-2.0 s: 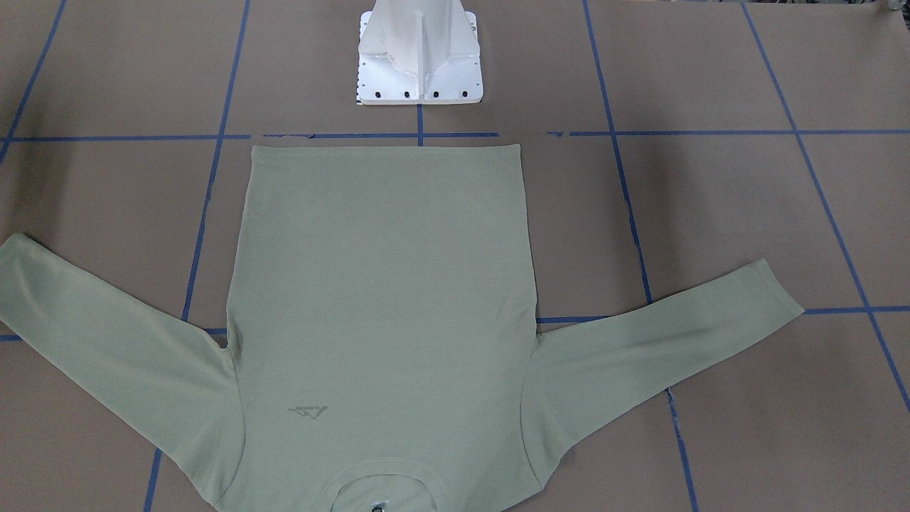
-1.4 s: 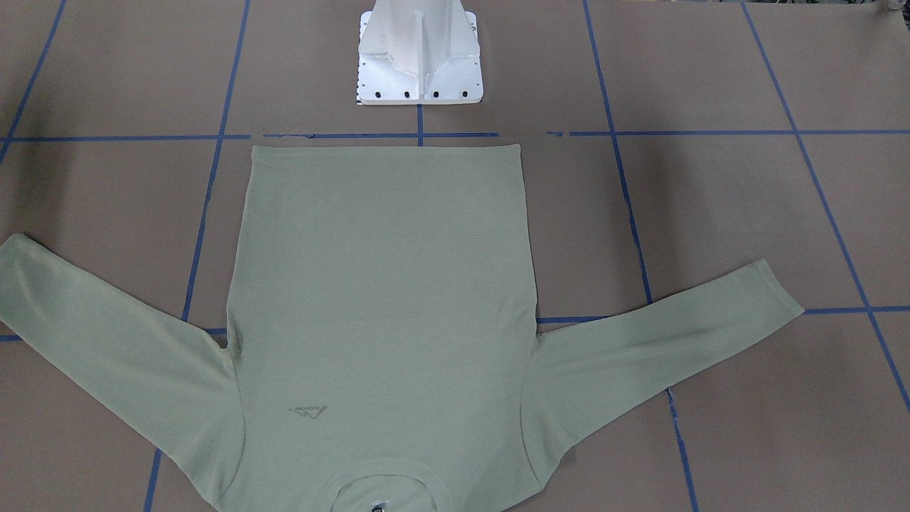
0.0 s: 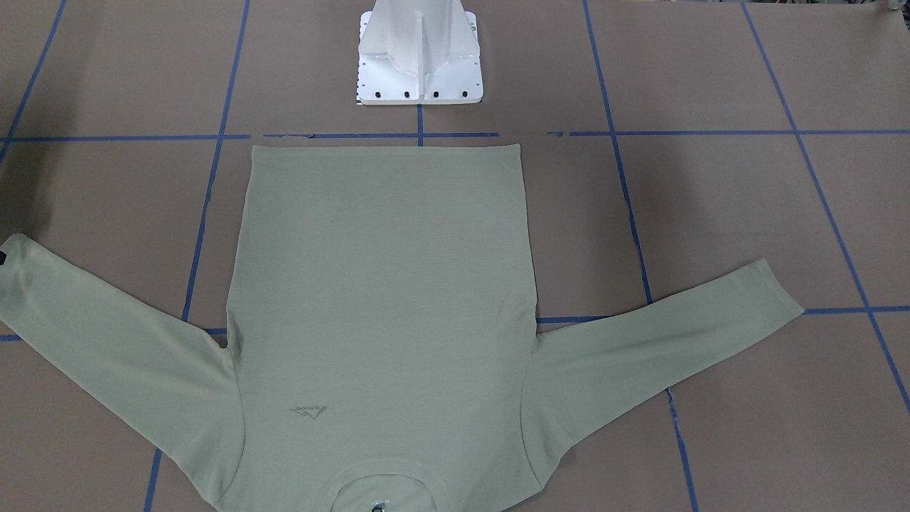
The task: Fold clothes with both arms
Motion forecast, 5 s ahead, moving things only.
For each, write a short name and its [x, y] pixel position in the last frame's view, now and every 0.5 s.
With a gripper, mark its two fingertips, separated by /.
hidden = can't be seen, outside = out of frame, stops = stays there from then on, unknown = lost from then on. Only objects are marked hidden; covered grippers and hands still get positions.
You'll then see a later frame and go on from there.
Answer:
green long-sleeve shirt: [381, 346] [381, 346] [381, 346] [381, 346] [382, 346] [388, 345] [399, 344] [409, 343] stops
robot's right gripper: [3, 262]/outside [22, 260]/outside [24, 260]/outside [13, 264]/[3, 267] [8, 276]/[7, 276] [67, 311]/[66, 311] [208, 316]/[206, 316] [406, 251]/[405, 251] [461, 226]/[459, 226] [480, 239]/[479, 239] [517, 244]/[503, 249]

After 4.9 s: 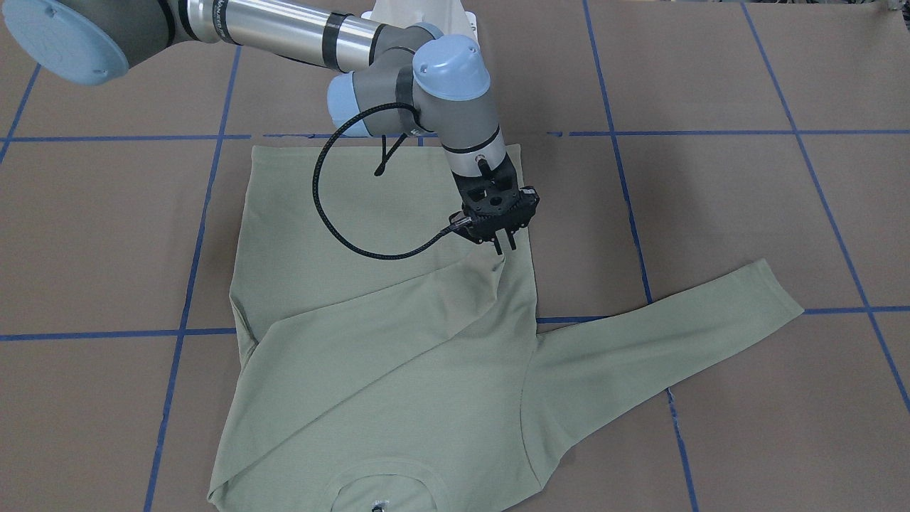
robot's left gripper: outside outside [892, 266]/[833, 252] [811, 264]/[760, 262] [813, 274]/[766, 279] [811, 289]/[765, 295] [808, 293]/[764, 298] [805, 293]/[763, 298] [804, 294]/[763, 298] [802, 294]/[762, 298] [797, 296]/[763, 299]
robot's right gripper: [507, 248]/[502, 249] [541, 229]/[497, 245] [503, 230]/[450, 241] [352, 224]/[295, 228] [250, 218]/[185, 224] [164, 213]/[96, 224] [150, 213]/[81, 225] stops

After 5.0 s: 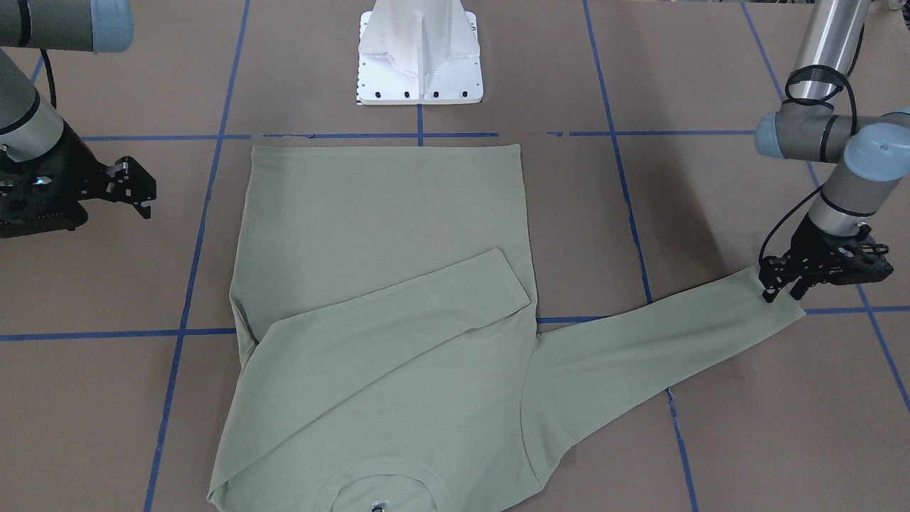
green long-sleeve shirt: [415, 341] [415, 341] [413, 341] [410, 341] [406, 341] [397, 339] [387, 338] [378, 336] stops
robot's left gripper: [796, 297]/[764, 299] [785, 299]/[769, 300] [767, 295]/[766, 295] [731, 296]/[730, 296] [665, 322]/[663, 322] [469, 313]/[467, 313] [296, 235]/[294, 236] [273, 249]/[271, 249] [237, 214]/[224, 216] [260, 210]/[210, 211] [333, 230]/[280, 231]
robot's right gripper: [147, 214]/[78, 225] [144, 215]/[75, 226] [137, 216]/[66, 227] [96, 209]/[25, 221] [47, 202]/outside [34, 203]/outside [24, 203]/outside [26, 203]/outside [27, 204]/outside [29, 204]/outside [42, 197]/outside

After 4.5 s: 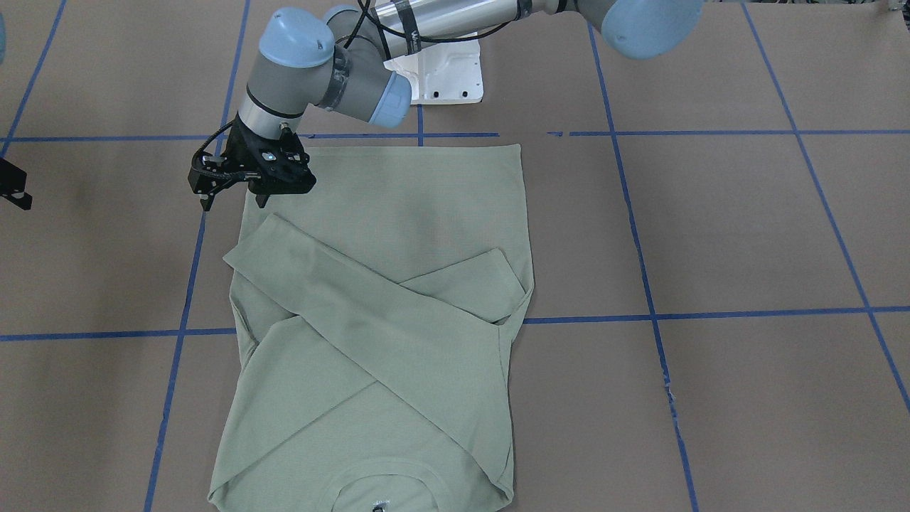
robot's left gripper: [259, 209]/[209, 210] [329, 230]/[275, 231] [471, 203]/[419, 199] [573, 162]/[522, 156] [581, 154]/[530, 148] [578, 154]/[527, 147] [579, 155]/[528, 148] [579, 155]/[528, 148] [578, 159]/[528, 155] [547, 143]/[502, 145] [538, 152]/[499, 158]
robot's right gripper: [29, 204]/outside [41, 197]/outside [133, 194]/[78, 200] [227, 170]/[178, 174] [269, 155]/[224, 157] [275, 156]/[233, 158] [275, 157]/[245, 158] [271, 158]/[251, 159] [263, 158]/[261, 158] [267, 154]/[265, 154] [270, 149]/[268, 149]

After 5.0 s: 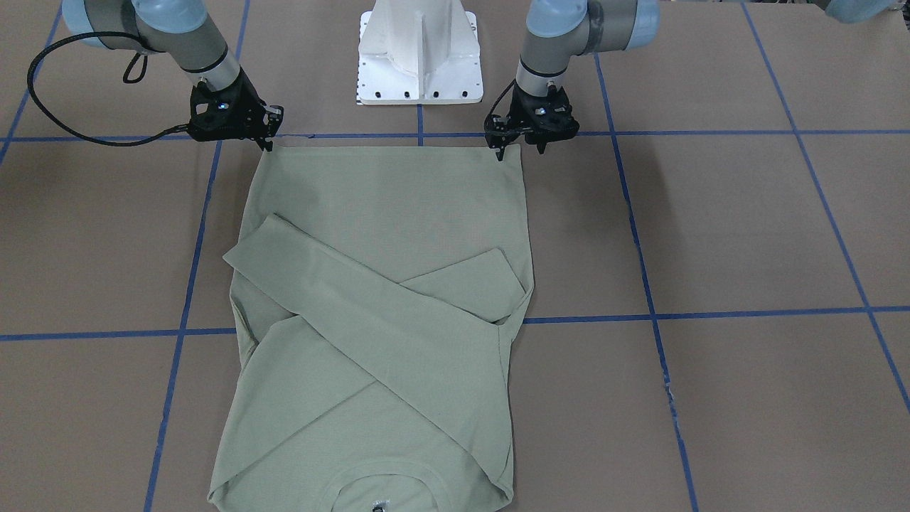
green long-sleeve shirt: [377, 334] [377, 334] [377, 334] [377, 330] [376, 307] [377, 282] [383, 249] [386, 235] [384, 268] [385, 282] [387, 292]
robot's left gripper: [537, 153]/[499, 158] [532, 155]/[502, 160] [529, 157]/[503, 161] [516, 158]/[510, 159] [507, 139]/[506, 139] [515, 83]/[513, 84] [518, 31]/[517, 31] [530, 74]/[529, 74] [543, 153]/[541, 153] [543, 246]/[541, 246] [548, 301]/[546, 302]
robot's right gripper: [270, 149]/[268, 149] [268, 150]/[267, 150] [266, 150]/[265, 150] [266, 150]/[264, 150] [257, 139]/[256, 139] [242, 86]/[240, 87] [234, 56]/[232, 57] [229, 111]/[227, 111] [208, 198]/[207, 198] [230, 292]/[228, 292] [227, 331]/[225, 330]

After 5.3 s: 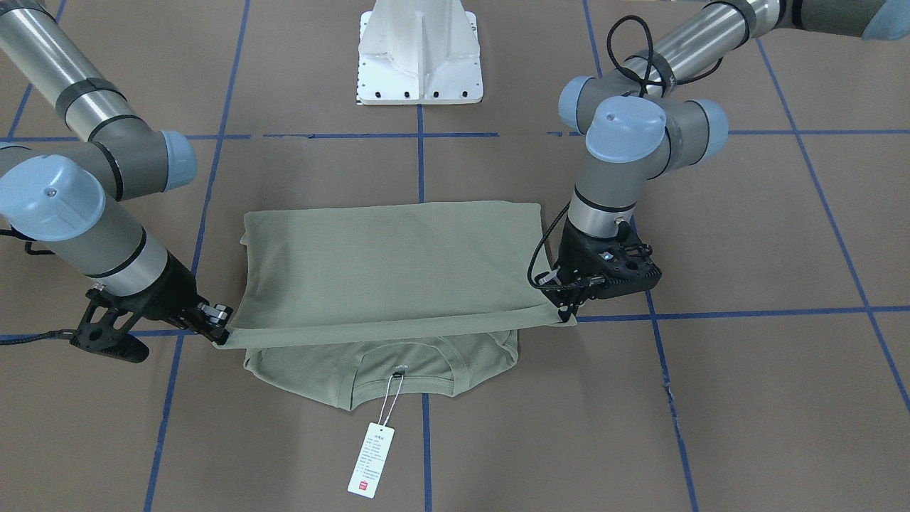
green long-sleeve shirt: [388, 296] [387, 298] [387, 299] [387, 299] [387, 299] [388, 299] [388, 299] [388, 299] [388, 299] [379, 287] [349, 250]
robot's left gripper: [565, 318]/[563, 318] [560, 329]/[558, 330] [555, 333]/[553, 334] [549, 333]/[547, 333] [550, 331]/[536, 334] [571, 321]/[520, 332] [567, 316]/[516, 325] stops
robot's right gripper: [224, 339]/[223, 338] [227, 349]/[225, 348] [220, 354]/[219, 353] [226, 350]/[225, 350] [243, 347]/[223, 343] [260, 329]/[212, 324] [262, 251]/[218, 249] [270, 230]/[230, 228] [269, 226]/[247, 225] [264, 217]/[262, 217] [256, 150]/[254, 150]

